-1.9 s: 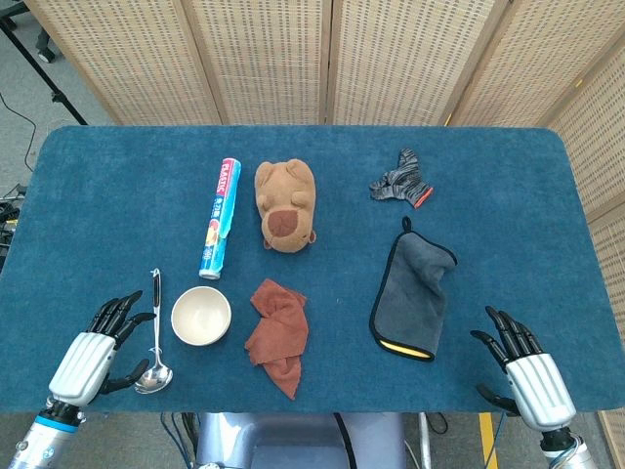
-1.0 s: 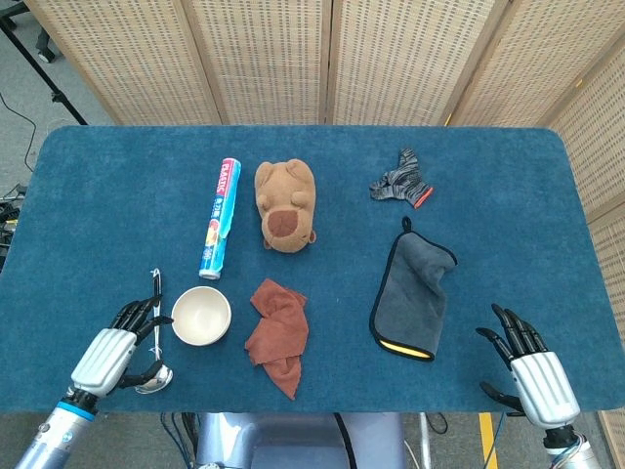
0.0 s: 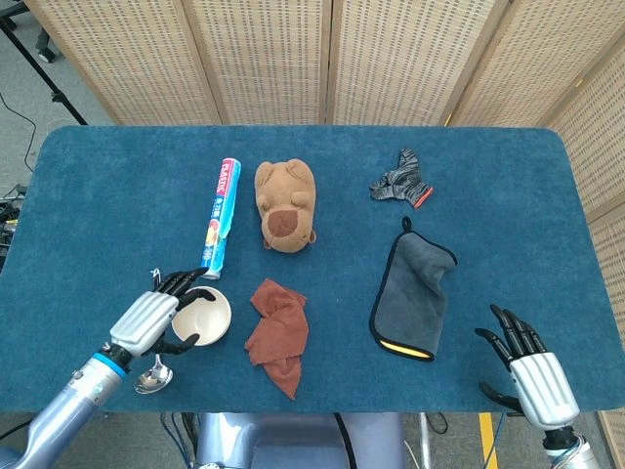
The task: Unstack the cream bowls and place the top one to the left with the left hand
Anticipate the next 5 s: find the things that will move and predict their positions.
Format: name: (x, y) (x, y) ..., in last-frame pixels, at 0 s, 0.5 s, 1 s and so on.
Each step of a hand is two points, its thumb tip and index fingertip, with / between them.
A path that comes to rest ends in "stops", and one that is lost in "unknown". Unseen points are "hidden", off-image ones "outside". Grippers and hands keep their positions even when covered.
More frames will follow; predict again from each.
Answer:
left robot hand: (198, 335)/(215, 299) (205, 359)/(223, 322) (193, 358)/(210, 324) (188, 356)/(205, 326) (187, 356)/(203, 328) (188, 355)/(204, 328) (187, 351)/(201, 326) (186, 346)/(199, 325) (187, 342)/(193, 334) (187, 339)/(190, 336) (184, 331)/(186, 328)
right robot hand: (479, 384)/(475, 330) (484, 382)/(481, 327) (486, 382)/(483, 328) (487, 382)/(485, 328) (489, 381)/(487, 327) (490, 381)/(490, 326) stops

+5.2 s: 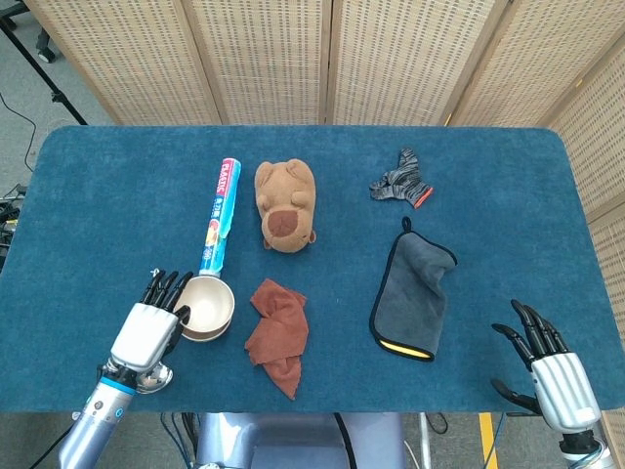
cream bowl: (204, 305) (197, 293) (173, 289) (140, 299) (121, 313) (119, 331) (120, 341) (120, 351) (121, 357) stops
left robot hand: (183, 326)/(185, 323) (174, 316)/(176, 313) (148, 314)/(150, 311) (117, 326)/(119, 323) (98, 341)/(100, 337) (95, 356)/(97, 353) (97, 366)/(99, 362) (97, 378)/(98, 371) (98, 387)/(98, 375) (94, 378)/(101, 354) (95, 344)/(99, 318)

